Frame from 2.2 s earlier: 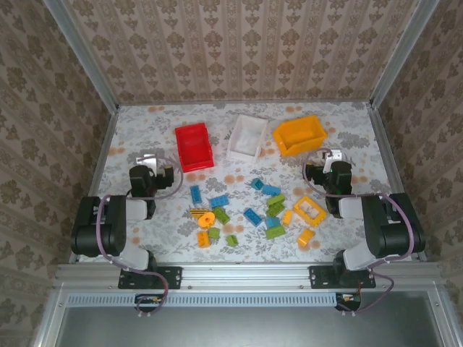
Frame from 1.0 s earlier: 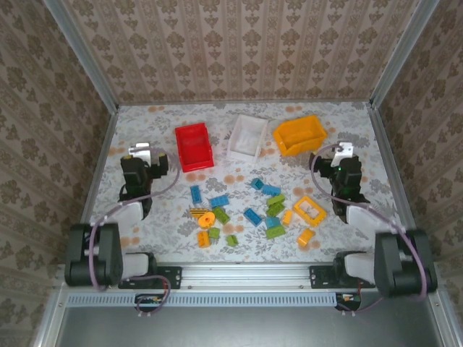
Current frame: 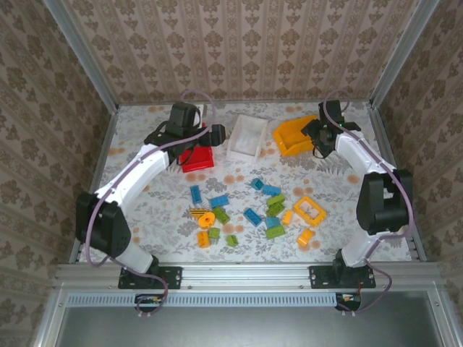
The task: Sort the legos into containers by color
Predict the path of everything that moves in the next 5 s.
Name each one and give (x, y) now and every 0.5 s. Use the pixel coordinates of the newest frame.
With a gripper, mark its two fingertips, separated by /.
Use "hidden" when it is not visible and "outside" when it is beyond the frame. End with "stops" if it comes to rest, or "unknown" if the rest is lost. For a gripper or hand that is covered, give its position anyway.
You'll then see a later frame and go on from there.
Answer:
yellow bin: (300, 135) (299, 137) (298, 142) (299, 150) (297, 151) (295, 151) (292, 150) (288, 149) (281, 151) stops
white bin: (247, 139) (247, 139) (248, 139) (248, 138) (254, 141) (261, 144) (253, 146) (245, 147) (240, 149) stops
robot's left gripper: (199, 134)/(220, 134) (212, 127)/(230, 128) (216, 127)/(232, 128) (224, 126)/(234, 127) (226, 134)/(239, 135) (226, 127)/(242, 129) (238, 133)/(250, 135) (233, 145)/(236, 145) (222, 152)/(225, 152) (225, 146)/(230, 146) (220, 139)/(236, 137)
robot's right gripper: (308, 134)/(321, 148) (305, 142)/(313, 152) (307, 148)/(311, 151) (312, 154)/(314, 155) (305, 154)/(307, 155) (307, 153)/(309, 154) (304, 149)/(306, 150) (300, 149)/(302, 150) (291, 152)/(293, 153) (288, 152)/(296, 154) (297, 148)/(308, 151)

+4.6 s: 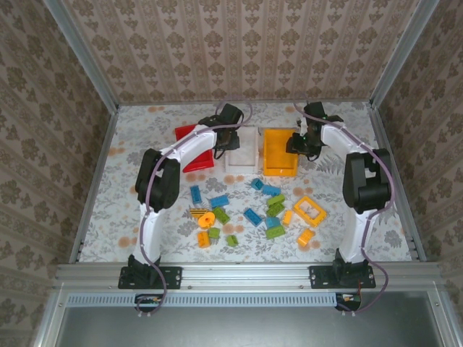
green lego brick: (275, 232) (275, 232) hidden hidden hidden hidden hidden hidden (277, 161) hidden hidden
robot's left gripper: (225, 146)/(230, 145) (222, 136)/(238, 134) (222, 196)/(240, 201) (219, 208)/(236, 214) (216, 208)/(234, 214) (220, 208)/(237, 214) (224, 193)/(241, 197) (220, 171)/(237, 171) (224, 175)/(240, 175) (238, 183)/(254, 185) (283, 191)/(297, 198)
robot's right gripper: (289, 152)/(298, 154) (293, 157)/(303, 159) (276, 230)/(290, 230) (264, 232)/(283, 240) (269, 231)/(283, 239) (276, 233)/(284, 237) (286, 200)/(293, 203) (276, 165)/(283, 166) (272, 162)/(282, 164) (278, 144)/(290, 147) (337, 175)/(351, 182)

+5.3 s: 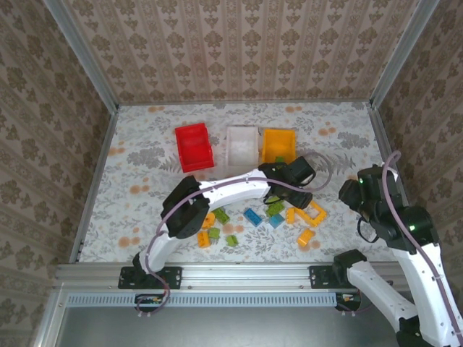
orange lego frame: (310, 211) (310, 211) (302, 200) (284, 178) (245, 146) (240, 150) (243, 148) stops
robot's left gripper: (291, 193)/(304, 202) (294, 197)/(304, 205) (300, 199)/(302, 201) (289, 169)/(289, 169) (238, 138)/(238, 138) (242, 146)/(242, 146) (243, 134)/(246, 137) (235, 122)/(244, 127) (209, 148)/(224, 151) (189, 213)/(205, 210) (216, 218)/(233, 214)
robot's right gripper: (348, 189)/(364, 197) (350, 194)/(366, 203) (349, 195)/(365, 203) (339, 189)/(354, 195) (305, 176)/(317, 179) (299, 176)/(310, 179) (298, 177)/(311, 180) (297, 178)/(310, 181) (287, 189)/(302, 191) (261, 206)/(276, 203) (269, 213)/(284, 210)

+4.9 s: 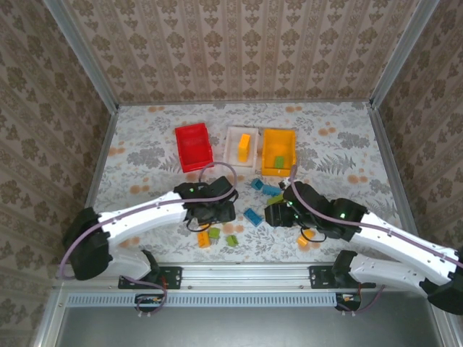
robot's left gripper: (211, 218)/(228, 215) (223, 221)/(238, 213) (218, 224)/(231, 215) (219, 221)/(227, 215) (225, 211)/(230, 208) (191, 164)/(195, 162) (190, 153)/(195, 151) (192, 158)/(197, 156) (226, 138)/(231, 137) (273, 146)/(278, 147) (273, 153)/(281, 154)
robot's right gripper: (267, 214)/(282, 211) (272, 214)/(289, 211) (272, 215)/(289, 212) (272, 215)/(289, 213) (273, 214)/(290, 212) (257, 192)/(273, 190) (236, 170)/(252, 167) (241, 165)/(257, 163) (260, 163)/(276, 163) (292, 160)/(308, 163) (298, 165)/(315, 168)

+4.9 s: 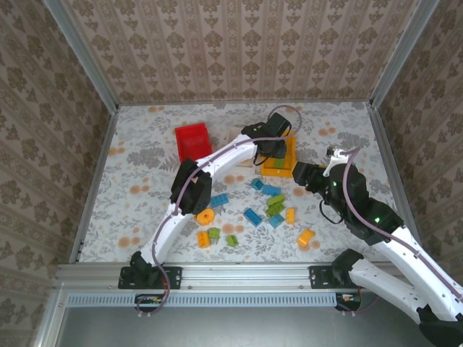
blue lego brick: hidden hidden (195, 194) (195, 194) (194, 194) (193, 174) (193, 152) (193, 148) hidden (186, 141) (186, 141)
robot's left gripper: (274, 152)/(280, 153) (272, 153)/(283, 155) (223, 144)/(241, 141) (182, 196)/(206, 191) (188, 197)/(200, 195) (191, 175)/(197, 174) (187, 149)/(193, 148) (190, 159)/(200, 157) (191, 149)/(208, 145) (181, 152)/(197, 148) (158, 154)/(175, 150)
robot's right gripper: (298, 164)/(314, 167) (298, 166)/(315, 170) (285, 175)/(302, 174) (243, 203)/(261, 197) (242, 201)/(259, 196) (246, 192)/(262, 188) (253, 172)/(269, 172) (258, 171)/(274, 172) (280, 185)/(296, 189) (287, 193)/(303, 197) (282, 196)/(298, 198)

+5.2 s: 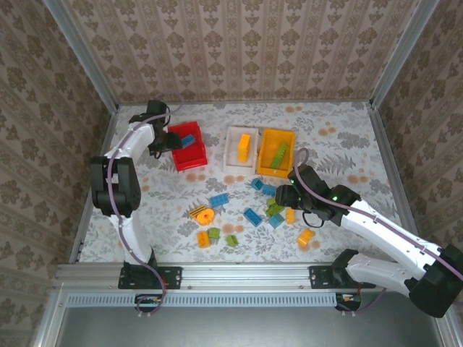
red bin: (187, 146) (187, 144) (193, 147) (194, 147) (195, 148) (194, 150) (193, 156) (192, 162) stops
blue lego brick: (186, 141) (184, 140) (186, 143) (187, 144) (187, 145) (187, 145) hidden hidden hidden hidden (190, 159)
robot's left gripper: (160, 152)/(176, 149) (169, 147)/(172, 146) (178, 164)/(180, 164) (165, 159)/(181, 157) (169, 153)/(185, 148) (177, 153)/(179, 152) (175, 164)/(179, 163) (167, 157)/(184, 154) (201, 183)/(218, 181) (230, 201)/(247, 203) (231, 201)/(248, 202)
robot's right gripper: (280, 195)/(296, 197) (284, 192)/(299, 195) (297, 190)/(312, 195) (289, 195)/(303, 200) (286, 192)/(299, 196) (286, 191)/(300, 196) (282, 191)/(297, 195) (275, 186)/(291, 183) (276, 190)/(292, 186) (286, 212)/(300, 214) (286, 214)/(295, 216)

